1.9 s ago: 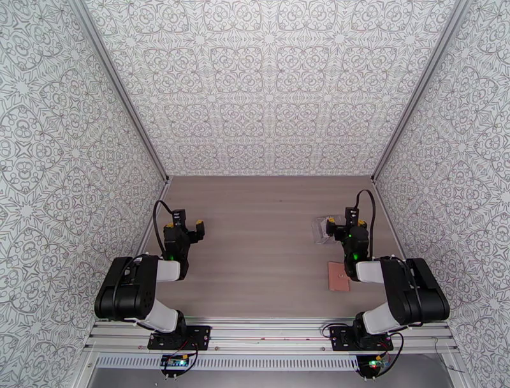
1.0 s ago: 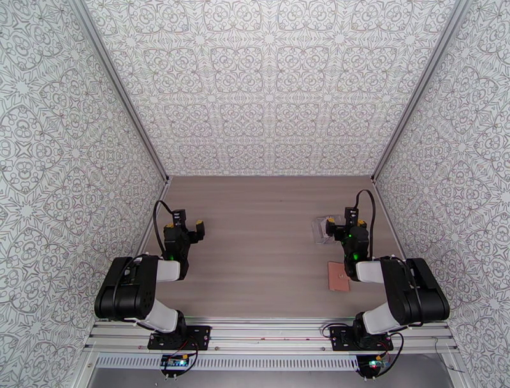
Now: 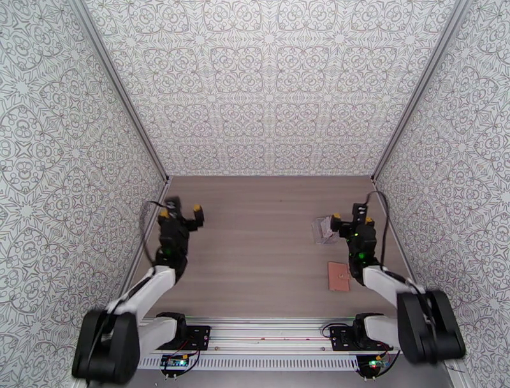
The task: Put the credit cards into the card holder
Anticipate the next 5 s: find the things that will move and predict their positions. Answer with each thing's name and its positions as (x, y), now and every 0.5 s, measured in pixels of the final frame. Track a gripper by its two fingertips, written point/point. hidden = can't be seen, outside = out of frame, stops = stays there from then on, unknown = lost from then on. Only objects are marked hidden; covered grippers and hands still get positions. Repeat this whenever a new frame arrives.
clear plastic tray of credit cards: (328, 229) (328, 229) (328, 229) (328, 229) (327, 229) (314, 230) (295, 232) (278, 228) stops
left gripper: (165, 211)/(197, 205) (185, 219)/(197, 222) (201, 229)/(203, 236) (205, 234)/(207, 241) (205, 235)/(206, 241) (206, 236)/(208, 242) (208, 237)/(210, 243) (208, 237)/(210, 243) (209, 237)/(210, 243) (220, 242)/(220, 247) (225, 244)/(225, 250)
right gripper: (336, 214)/(370, 218) (332, 217)/(358, 215) (335, 225)/(354, 219) (339, 226)/(349, 219) (338, 225)/(342, 221) (326, 226)/(327, 223) (307, 227)/(308, 224) (288, 224)/(289, 220) (289, 222)/(292, 215) (313, 254)/(323, 255) (323, 270)/(338, 273)

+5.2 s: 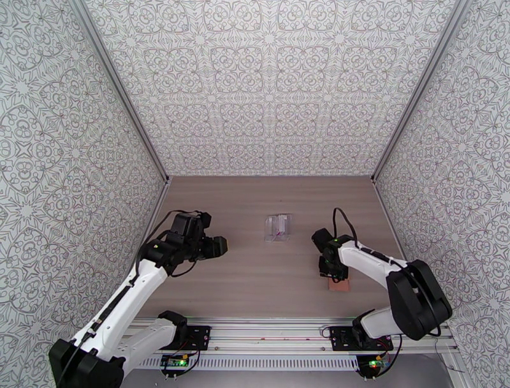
pink leather card holder: (339, 276) (335, 277) (333, 278) (333, 278) (333, 278) (320, 277) (291, 281) (264, 283) stops
left gripper: (226, 244)/(226, 250) (228, 246)/(228, 252) (230, 252)/(230, 258) (234, 257)/(234, 262) (239, 258)/(239, 263) (248, 261)/(248, 266) (254, 266)/(254, 270) (251, 272)/(251, 277) (250, 276)/(250, 280) (254, 276)/(254, 281) (256, 276)/(256, 281)
right gripper: (324, 272)/(339, 274) (315, 275)/(335, 276) (291, 271)/(311, 272) (294, 269)/(308, 267) (320, 270)/(327, 265) (316, 273)/(320, 267) (288, 276)/(292, 272) (263, 276)/(268, 273) (264, 272)/(271, 273) stops

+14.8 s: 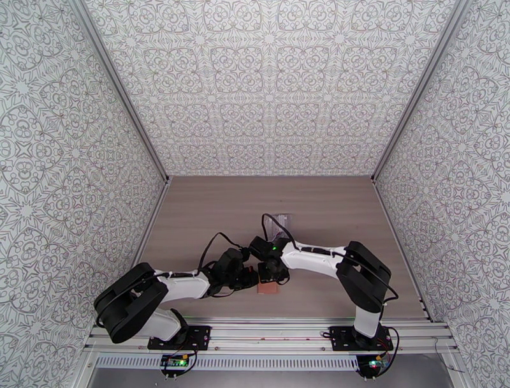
pink leather card holder: (268, 279) (269, 279) (269, 279) (268, 279) (267, 279) (271, 279) (267, 280) (257, 281) (259, 279) (264, 278) (267, 276)
left gripper: (261, 275)/(261, 279) (260, 276)/(260, 280) (259, 276)/(259, 280) (259, 276)/(259, 280) (259, 276)/(259, 280) (256, 272)/(256, 277) (240, 264)/(241, 269) (242, 271)/(243, 276) (243, 271)/(244, 276) (244, 272)/(245, 277) (252, 273)/(253, 278)
right gripper: (265, 279)/(270, 279) (265, 279)/(269, 279) (266, 279)/(269, 279) (272, 278)/(275, 277) (276, 277)/(279, 277) (274, 273)/(277, 273) (266, 266)/(268, 268) (262, 267)/(264, 270) (263, 273)/(264, 275) (264, 270)/(265, 273) (271, 266)/(272, 269)

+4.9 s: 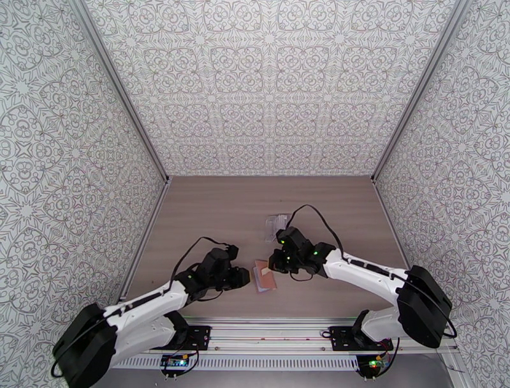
pink leather card holder: (265, 276) (273, 275) (281, 274) (270, 275) (258, 275) (258, 275) (262, 275) stops
left gripper: (249, 274)/(250, 279) (261, 270)/(262, 275) (273, 267)/(273, 271) (261, 267)/(261, 272) (248, 268)/(249, 273) (252, 270)/(253, 275) (260, 272)/(261, 276) (268, 273)/(269, 278) (267, 273)/(267, 278) (263, 272)/(263, 276) (260, 271)/(260, 275)
right gripper: (269, 266)/(271, 269) (276, 267)/(278, 271) (283, 269)/(284, 272) (275, 266)/(276, 269) (266, 263)/(268, 266) (269, 264)/(271, 266) (275, 265)/(276, 267) (280, 266)/(282, 269) (278, 269)/(280, 271) (275, 272)/(277, 275) (272, 275)/(274, 277)

